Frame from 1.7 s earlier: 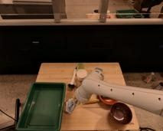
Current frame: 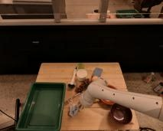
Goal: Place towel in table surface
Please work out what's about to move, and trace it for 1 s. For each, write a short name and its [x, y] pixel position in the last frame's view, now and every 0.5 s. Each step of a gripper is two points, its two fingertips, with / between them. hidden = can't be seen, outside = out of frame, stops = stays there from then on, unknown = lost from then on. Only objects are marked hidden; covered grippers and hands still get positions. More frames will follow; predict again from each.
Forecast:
blue-gray towel: [74, 110] [75, 110] [78, 111]
robot's right gripper: [79, 110]/[77, 107] [84, 114]/[75, 103] [87, 115]/[74, 101]

